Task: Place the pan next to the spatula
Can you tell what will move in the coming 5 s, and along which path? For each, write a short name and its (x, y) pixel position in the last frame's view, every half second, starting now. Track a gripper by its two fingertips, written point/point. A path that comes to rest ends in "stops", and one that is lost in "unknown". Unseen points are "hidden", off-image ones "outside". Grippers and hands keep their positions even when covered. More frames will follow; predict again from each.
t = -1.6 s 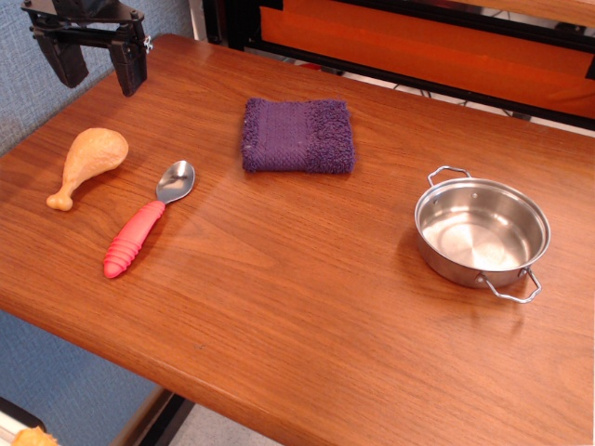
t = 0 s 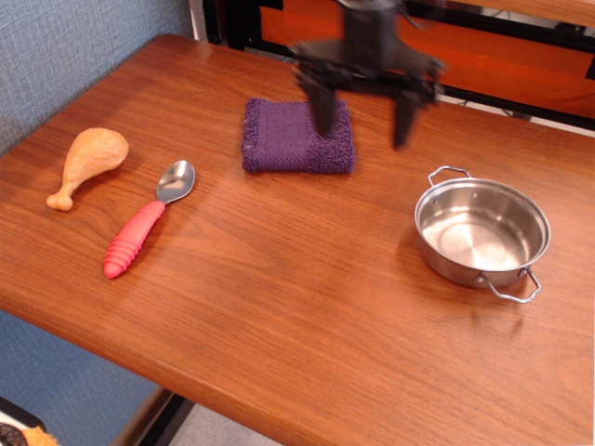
silver two-handled pan: (482, 232) (482, 232) (482, 232) (477, 234) (460, 223) (420, 202) (348, 226) (287, 242) (258, 242) (249, 247) (244, 250)
black robot gripper: (324, 136)/(399, 147) (366, 183)/(436, 200) (373, 219)/(441, 237) (384, 237)/(429, 247) (386, 229)/(406, 231) (348, 209)/(365, 210) (276, 238)/(293, 237) (218, 261)/(236, 259) (195, 266)/(211, 262) (183, 235)/(234, 236) (222, 223)/(296, 234)

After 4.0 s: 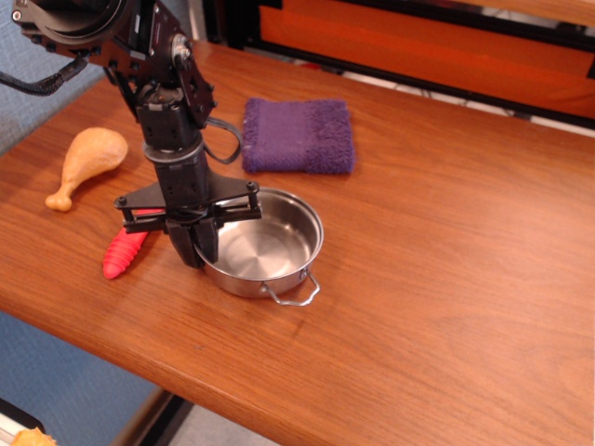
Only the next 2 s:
silver two-handled pan: (258, 242) (249, 247) (244, 250) stops
black robot gripper: (195, 266)/(211, 262) (183, 235)/(234, 236) (222, 223)/(296, 234) (337, 238)/(416, 264) (452, 254)/(535, 295)

